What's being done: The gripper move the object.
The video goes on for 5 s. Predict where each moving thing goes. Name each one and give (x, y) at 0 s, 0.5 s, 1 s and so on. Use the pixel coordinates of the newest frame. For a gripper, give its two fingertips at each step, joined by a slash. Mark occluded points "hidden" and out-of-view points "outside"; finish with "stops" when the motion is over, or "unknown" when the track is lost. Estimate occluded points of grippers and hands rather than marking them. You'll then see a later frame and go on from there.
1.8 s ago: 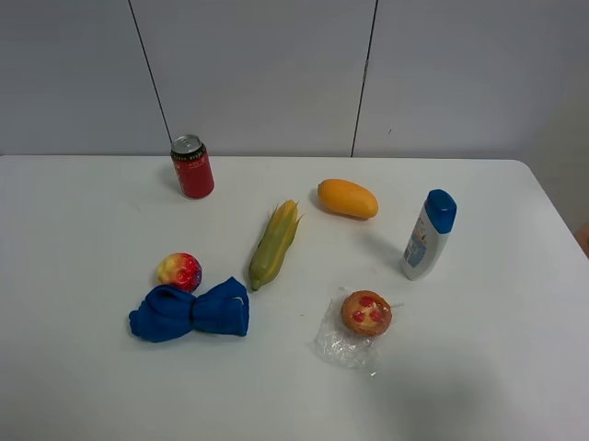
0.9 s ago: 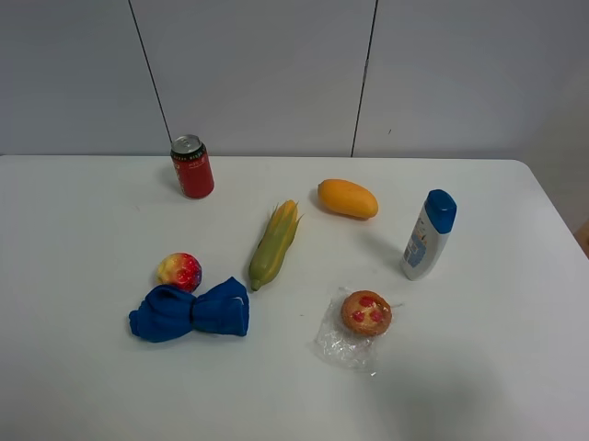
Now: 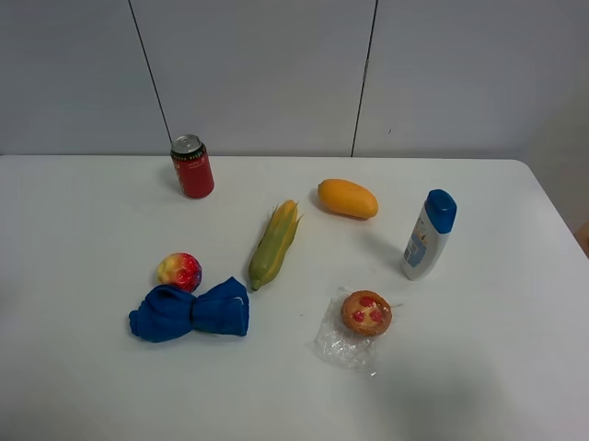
multicolored ball: (179, 273) (179, 273) (179, 273) (179, 273) (179, 273) (181, 263) (184, 246) (187, 228) (256, 208) (310, 220) (334, 231)
black robot gripper: outside (99, 209)/(21, 230) (167, 226)/(97, 240) (205, 249)/(142, 252) (210, 260)/(152, 261) (212, 255)/(157, 256) (213, 243)/(164, 244) (214, 230)/(170, 232) (271, 231)/(247, 209) (314, 255)/(308, 216) (340, 261)/(332, 224)

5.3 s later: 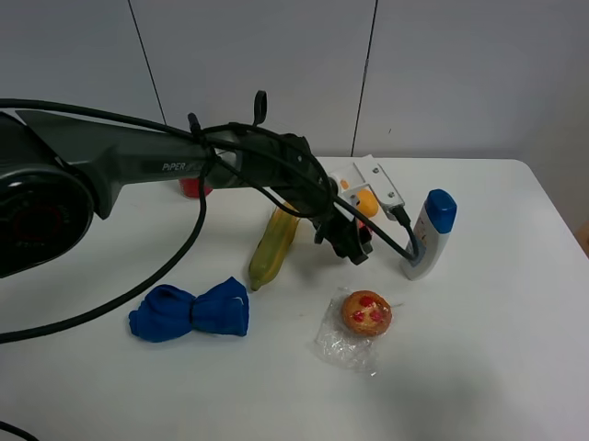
multicolored ball: (352, 232) (349, 245) (355, 245) (361, 245) (362, 245) (356, 248) (350, 250) (354, 247) (356, 245) (354, 244) (353, 242)
black robot gripper: (360, 260)/(350, 225) (358, 270)/(348, 233) (365, 236)/(350, 214) (372, 202)/(353, 194) (375, 185)/(354, 184) outside outside outside outside outside outside

